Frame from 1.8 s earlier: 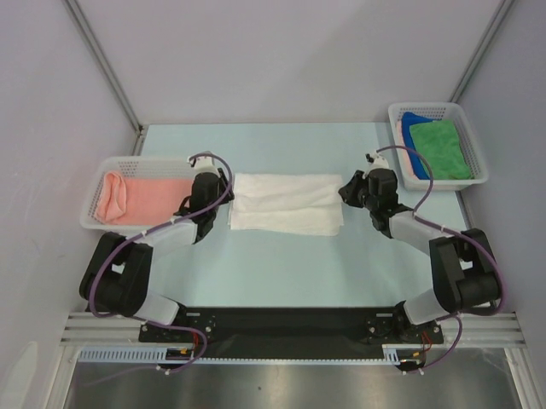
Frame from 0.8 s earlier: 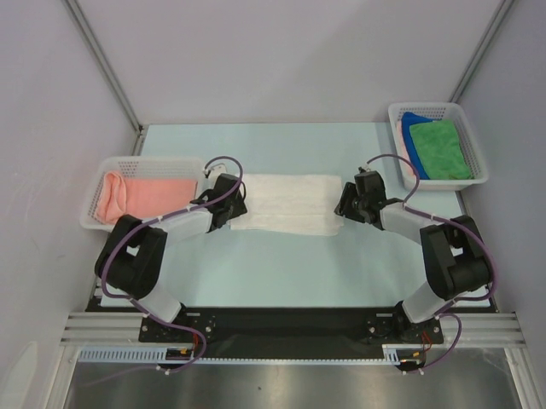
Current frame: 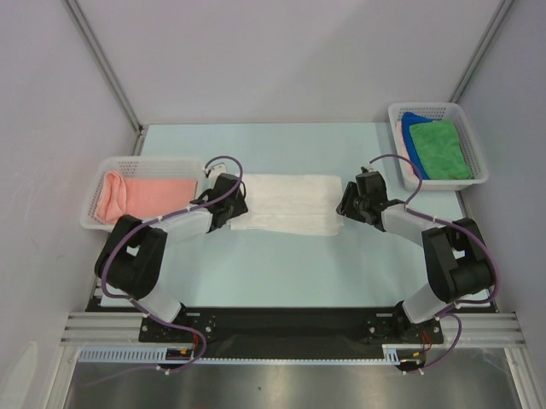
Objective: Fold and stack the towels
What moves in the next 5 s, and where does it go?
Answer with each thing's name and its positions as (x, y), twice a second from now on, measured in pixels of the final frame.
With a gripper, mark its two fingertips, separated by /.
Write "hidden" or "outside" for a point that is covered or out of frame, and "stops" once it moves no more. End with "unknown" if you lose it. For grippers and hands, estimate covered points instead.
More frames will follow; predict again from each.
white towel: (287, 204) (287, 204) (286, 204) (286, 206) (285, 207) (285, 207) (286, 207) (292, 207) (298, 206) stops
robot's left gripper: (230, 209)/(242, 205) (236, 209)/(238, 208) (236, 200)/(236, 200) (229, 194)/(229, 194) (226, 216)/(226, 216) (220, 211)/(228, 208) (229, 204)/(245, 201) (228, 207)/(248, 203) (236, 208)/(253, 204) (251, 200)/(261, 197) (256, 200)/(256, 200)
robot's right gripper: (338, 209)/(348, 212) (342, 208)/(343, 208) (344, 204)/(344, 204) (346, 196)/(346, 196) (343, 223)/(343, 223) (344, 216)/(349, 218) (320, 207)/(322, 207) (336, 209)/(337, 210) (343, 207)/(345, 208) (345, 207)/(347, 208) (341, 200)/(356, 207)

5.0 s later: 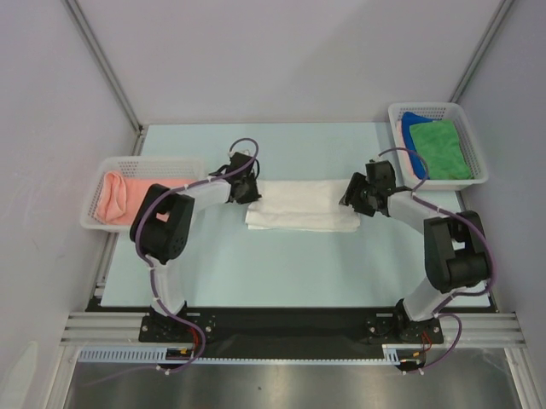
white towel: (302, 204) (292, 204) (258, 198) (216, 193) (188, 190) (175, 188) (155, 191) (147, 193) stops
robot's left gripper: (256, 200)/(256, 200) (246, 198)/(246, 198) (217, 178)/(217, 178) (160, 175)/(160, 175) (131, 176)/(131, 176) (119, 183)/(119, 183) (105, 181)/(105, 181) (100, 187)/(118, 177) (165, 159)/(187, 151) (205, 187)/(228, 190) (207, 206)/(229, 210)
robot's right gripper: (341, 202)/(355, 208) (339, 172)/(358, 179) (327, 187)/(347, 191) (322, 189)/(341, 192) (320, 190)/(338, 192) (317, 192)/(336, 194) (313, 196)/(332, 197) (314, 195)/(333, 196) (349, 150)/(369, 157) (434, 140)/(447, 154) (444, 152)/(446, 154)

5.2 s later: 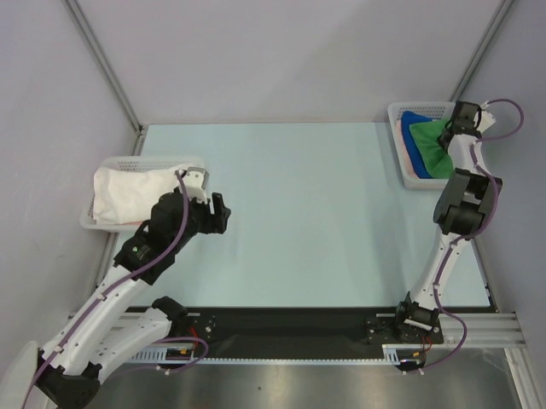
green towel: (438, 148) (441, 121) (321, 150) (301, 188) (296, 208) (294, 214) (293, 214) (292, 216) (283, 232) (279, 239) (277, 243)
robot's left gripper: (207, 206)/(229, 210) (207, 206)/(229, 211) (206, 206)/(228, 210) (222, 231)/(241, 228) (246, 221)/(266, 218) (249, 217)/(265, 214) (251, 217)/(261, 214) (257, 211)/(257, 211) (253, 193)/(253, 193) (247, 215)/(247, 215) (241, 214)/(241, 214)
robot's right gripper: (447, 146)/(448, 147) (447, 89)/(447, 89) (341, 123)/(341, 123) (312, 225)/(332, 223) (317, 190)/(337, 193) (317, 196)/(320, 197) (316, 195)/(317, 195) (316, 190)/(317, 190) (288, 234)/(289, 234) (318, 221)/(327, 221) (302, 216)/(315, 216)

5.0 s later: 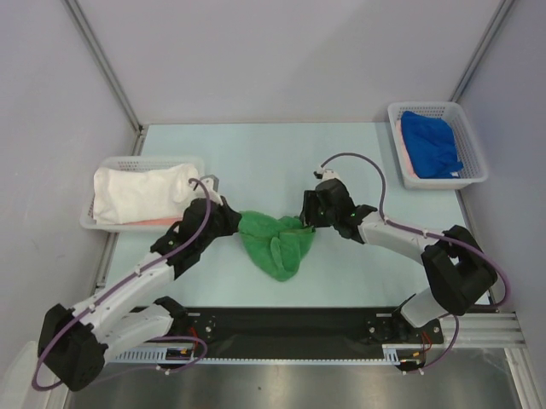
green towel: (276, 243) (276, 245) (287, 249) (288, 250) (288, 251) (289, 250) (291, 241) (299, 212) (290, 221) (289, 235) (290, 250)
robot's left gripper: (240, 215)/(240, 215) (232, 232)/(232, 232) (231, 246)/(231, 246) (235, 250)/(235, 250) (235, 250)/(235, 250) (235, 250)/(235, 250) (240, 230)/(240, 230) (243, 189)/(243, 189) (239, 185)/(239, 185) (250, 263)/(250, 263) (252, 261)/(252, 261)
robot's right gripper: (301, 218)/(314, 217) (317, 246)/(317, 246) (337, 238)/(346, 239) (302, 205)/(311, 204) (297, 225)/(307, 221) (297, 226)/(302, 224) (306, 209)/(306, 209) (323, 174)/(323, 174) (324, 180)/(324, 180) (330, 253)/(343, 252) (325, 262)/(337, 261)

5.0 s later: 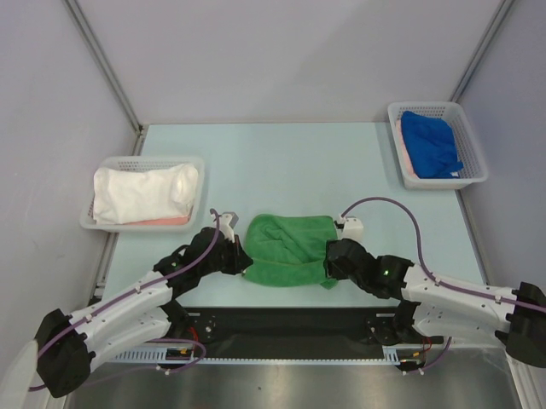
robot's left gripper: (252, 261)/(252, 261) (252, 261)/(252, 261) (252, 261)/(252, 261) (251, 252)/(251, 252) (253, 240)/(253, 240) (252, 252)/(252, 252) stops
robot's right gripper: (325, 263)/(337, 262) (332, 270)/(340, 270) (329, 270)/(334, 270) (334, 253)/(334, 253) (334, 246)/(335, 246) (324, 262)/(332, 261) (327, 262)/(333, 262) (328, 263)/(336, 262) stops

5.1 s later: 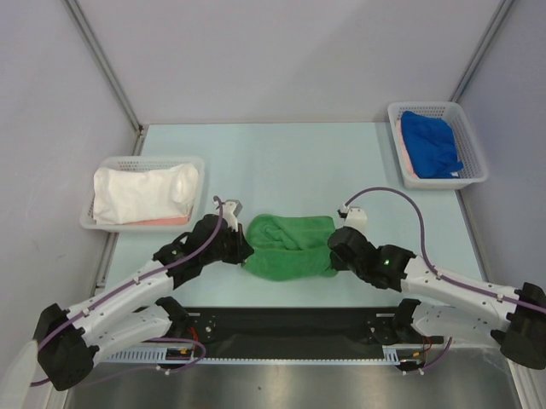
green towel: (290, 246) (292, 229) (295, 200) (292, 177) (290, 180) (304, 178) (295, 165) (301, 170) (302, 184) (302, 199) (303, 209)
robot's left gripper: (253, 250)/(253, 250) (254, 222)/(254, 222) (241, 156)/(241, 156) (234, 129)/(234, 129) (217, 118)/(217, 118) (253, 92)/(253, 92) (253, 87)/(253, 87) (274, 124)/(274, 124) (230, 148)/(230, 148) (261, 129)/(261, 129) (259, 119)/(259, 119)
robot's right gripper: (332, 254)/(332, 254) (336, 221)/(336, 221) (352, 158)/(352, 158) (358, 121)/(358, 121) (367, 102)/(367, 102) (353, 86)/(353, 86) (332, 93)/(332, 93) (348, 104)/(348, 104) (373, 129)/(373, 129) (348, 127)/(348, 127) (339, 122)/(339, 122)

